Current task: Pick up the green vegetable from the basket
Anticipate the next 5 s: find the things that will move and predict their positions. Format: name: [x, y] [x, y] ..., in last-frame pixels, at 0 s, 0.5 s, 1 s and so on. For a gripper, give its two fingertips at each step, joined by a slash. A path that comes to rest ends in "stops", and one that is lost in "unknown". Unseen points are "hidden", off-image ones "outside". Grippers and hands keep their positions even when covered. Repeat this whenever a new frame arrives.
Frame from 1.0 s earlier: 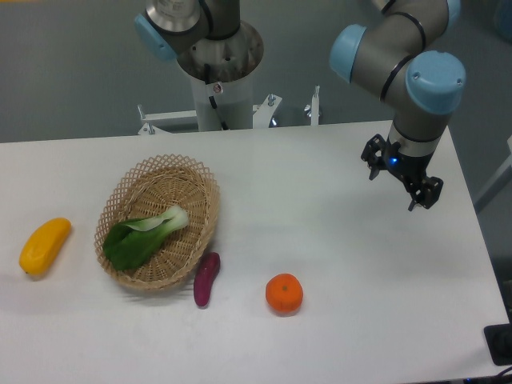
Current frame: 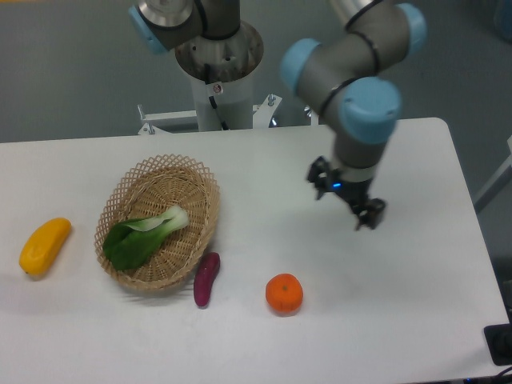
green bok choy: [143, 238] [143, 238] [143, 238] [142, 239] [142, 238] [145, 235] [183, 235] [254, 233] [321, 215] [370, 201] [389, 202]
gripper: [363, 225]/[326, 198] [263, 239]/[230, 209] [194, 234]/[165, 204] [167, 244]/[140, 215] [156, 249]/[136, 228] [148, 239]/[147, 237] [184, 239]/[181, 238] [256, 230]/[253, 229] [340, 211]/[337, 209] [381, 198]/[378, 197] [395, 201]/[391, 199]

